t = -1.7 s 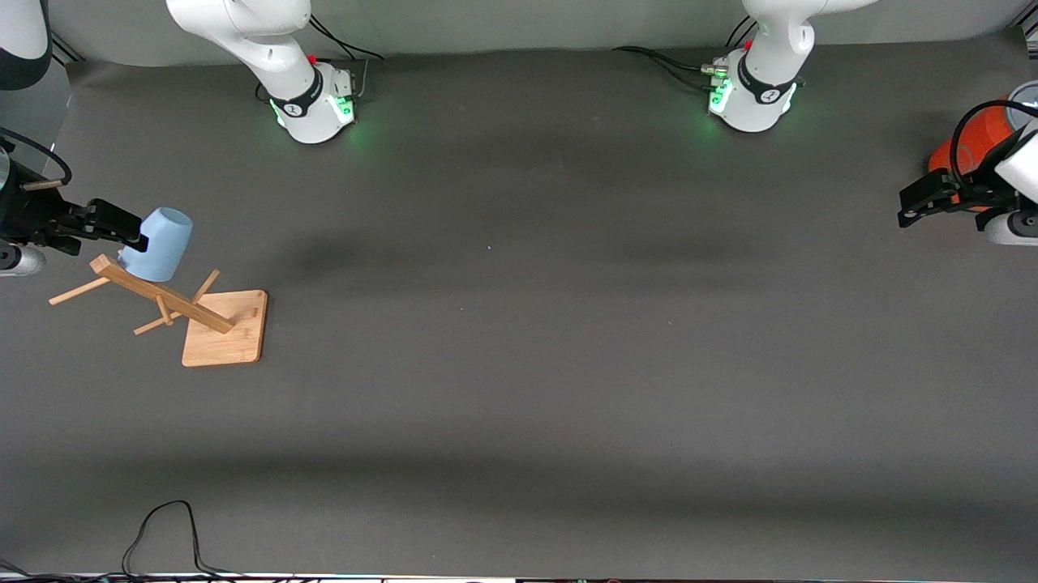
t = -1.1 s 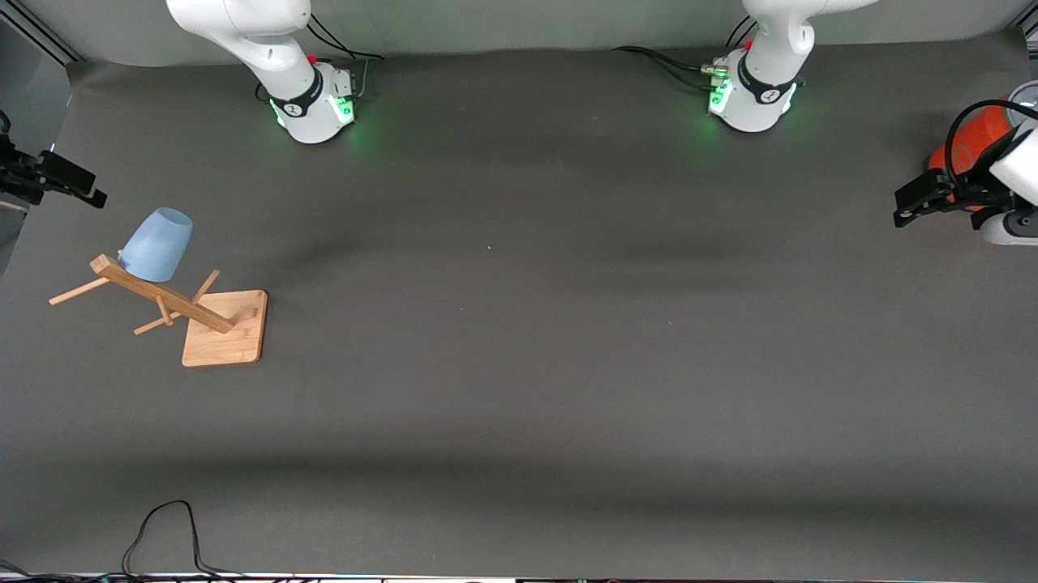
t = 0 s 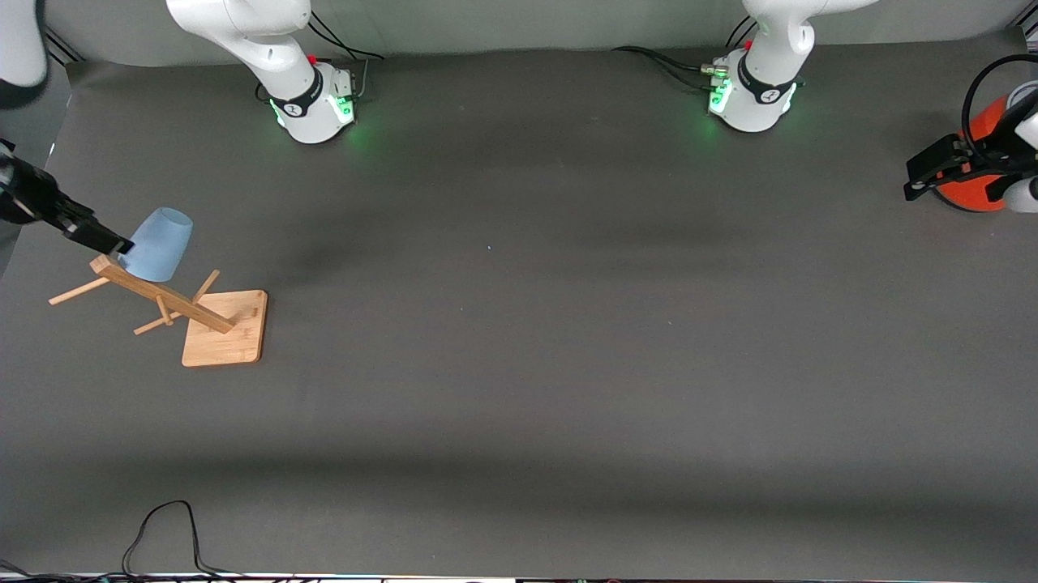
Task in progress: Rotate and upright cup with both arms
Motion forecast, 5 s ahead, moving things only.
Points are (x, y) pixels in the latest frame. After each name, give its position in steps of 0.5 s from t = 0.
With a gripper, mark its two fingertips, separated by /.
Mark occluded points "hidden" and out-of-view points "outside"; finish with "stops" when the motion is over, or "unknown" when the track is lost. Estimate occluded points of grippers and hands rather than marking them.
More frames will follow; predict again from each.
light blue cup: (157, 245) (157, 245) (157, 245) (158, 239) (173, 203) (266, 161) (381, 187) (498, 216) (541, 249) (548, 265) (550, 269)
robot's left gripper: (910, 194)/(986, 195) (862, 212)/(932, 217) (864, 208)/(936, 214) (870, 198)/(943, 205) (888, 202)/(960, 207) (901, 211)/(973, 215) (915, 231)/(987, 232) (909, 240)/(982, 241) (879, 241)/(949, 244) (865, 245)/(934, 249) (863, 246)/(931, 250)
robot's right gripper: (91, 218)/(129, 248) (132, 236)/(165, 265) (144, 240)/(173, 266) (145, 240)/(173, 264) (153, 198)/(181, 223) (257, 154)/(281, 186) (397, 172)/(411, 211) (502, 203)/(507, 241) (534, 237)/(532, 271) (542, 252)/(538, 285) (542, 250)/(537, 287)

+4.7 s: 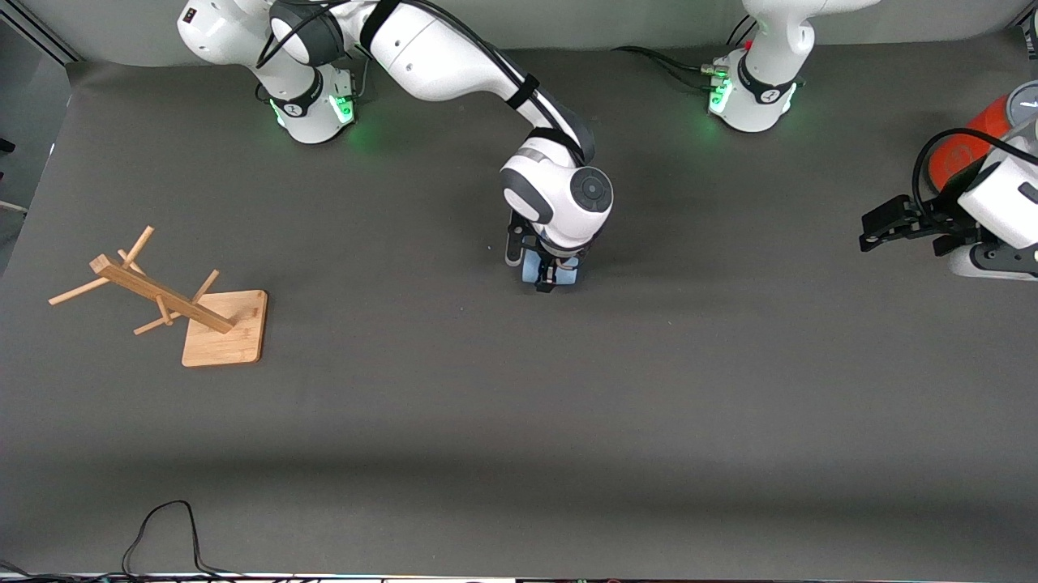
light blue cup: (550, 267) (550, 269) (550, 270) (550, 270) (550, 270) (550, 270) (550, 270) (550, 270) (551, 272) (547, 275) (534, 281)
robot's left gripper: (865, 245)/(933, 249) (863, 247)/(930, 251) (852, 249)/(918, 253) (795, 255)/(860, 258) (679, 261)/(742, 259) (587, 256)/(644, 251) (535, 255)/(582, 246) (516, 260)/(557, 252) (524, 268)/(559, 260) (540, 269)/(549, 266) (542, 273)/(546, 272)
robot's right gripper: (542, 252)/(538, 285) (542, 250)/(538, 288) (537, 223)/(534, 265) (457, 169)/(468, 222) (284, 170)/(315, 223) (132, 186)/(177, 224) (82, 239)/(138, 253) (70, 273)/(132, 273) stops

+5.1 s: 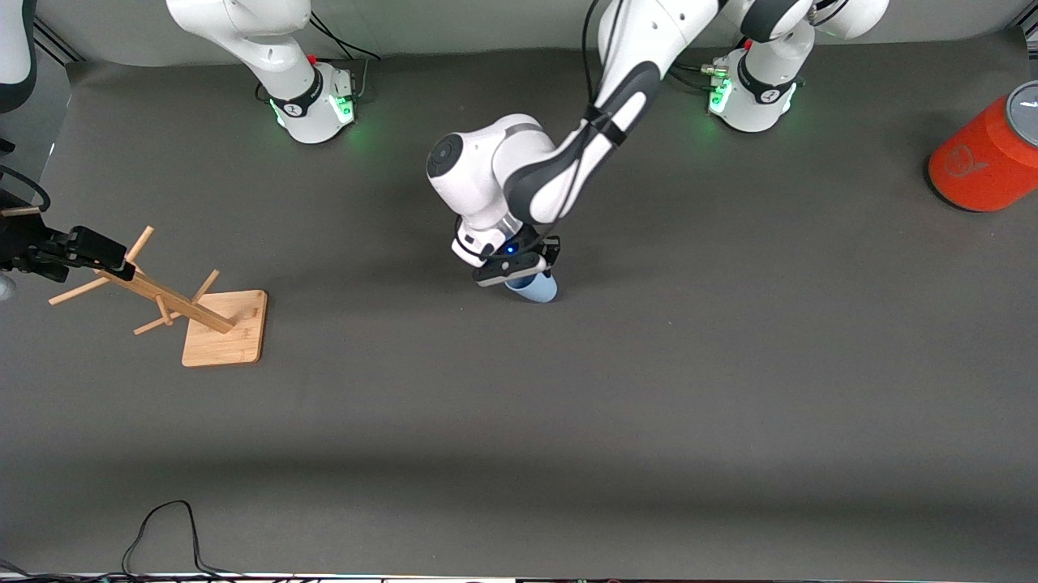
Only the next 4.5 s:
light blue cup: (532, 282) (543, 287) (558, 279) (546, 276) (534, 273) (524, 270) stops
robot's left gripper: (543, 274)/(546, 273) (563, 283)/(567, 282) (575, 274)/(578, 273) (543, 270)/(547, 269) (530, 272)/(555, 266) (532, 269)/(576, 258) (662, 267)/(720, 259) (836, 268)/(905, 264) (900, 247)/(972, 243) (896, 232)/(968, 228)

